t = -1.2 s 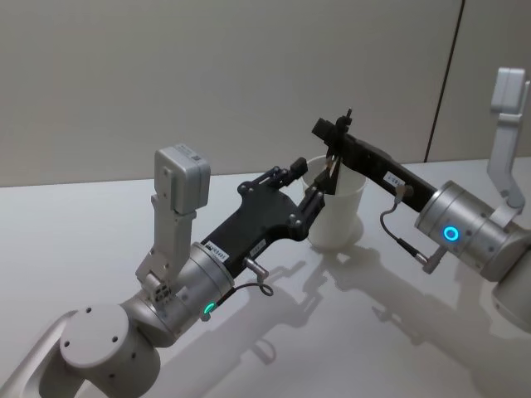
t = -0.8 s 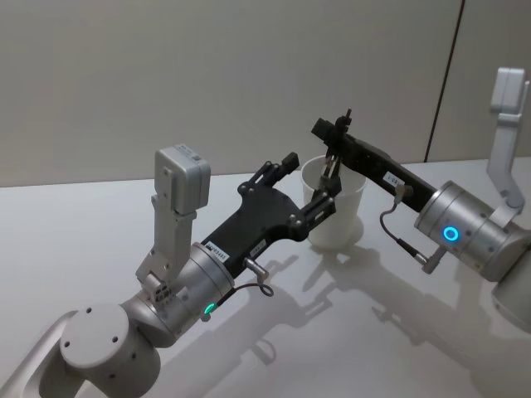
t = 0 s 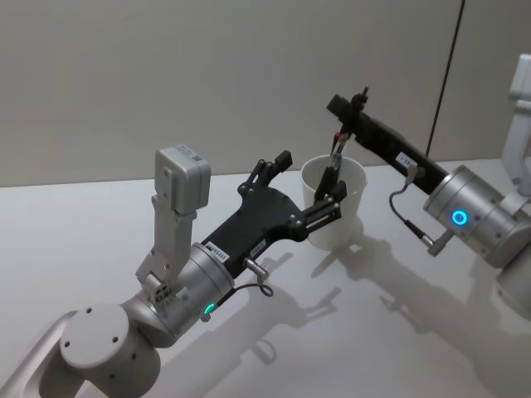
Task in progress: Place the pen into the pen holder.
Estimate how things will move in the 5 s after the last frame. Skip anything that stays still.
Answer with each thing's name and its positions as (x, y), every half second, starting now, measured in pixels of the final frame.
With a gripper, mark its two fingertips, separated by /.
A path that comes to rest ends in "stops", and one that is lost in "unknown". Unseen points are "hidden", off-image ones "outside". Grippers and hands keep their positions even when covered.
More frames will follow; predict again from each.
black ballpoint pen: (341, 146) (359, 121) (373, 106) (366, 112) (360, 118) (350, 129) (344, 164) (341, 187) stops
robot's right gripper: (337, 98)/(341, 100) (358, 69)/(362, 71) (370, 56)/(375, 58) (366, 61)/(372, 62) (350, 73)/(356, 72) (334, 87)/(340, 84) (328, 96)/(335, 91) (325, 101)/(336, 93) (315, 109)/(344, 87) (310, 115)/(350, 84) (310, 115)/(350, 84)

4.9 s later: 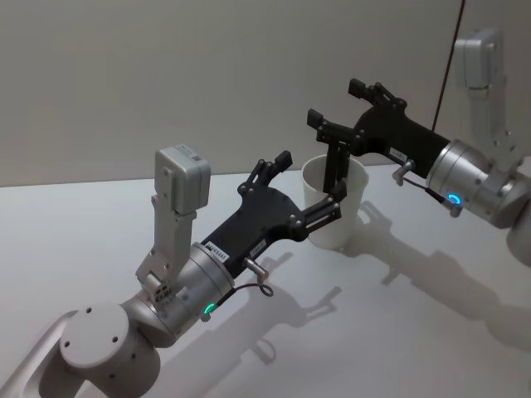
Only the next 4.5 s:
robot's left gripper: (291, 159)/(343, 188) (291, 159)/(343, 188) (291, 159)/(343, 188) (272, 155)/(324, 184) (236, 145)/(289, 173) (221, 140)/(274, 167) stops
robot's right gripper: (310, 115)/(350, 84) (310, 115)/(350, 84) (310, 115)/(351, 84) (325, 128)/(368, 99) (353, 148)/(401, 124) (383, 168)/(435, 147) (408, 183)/(464, 165) stops

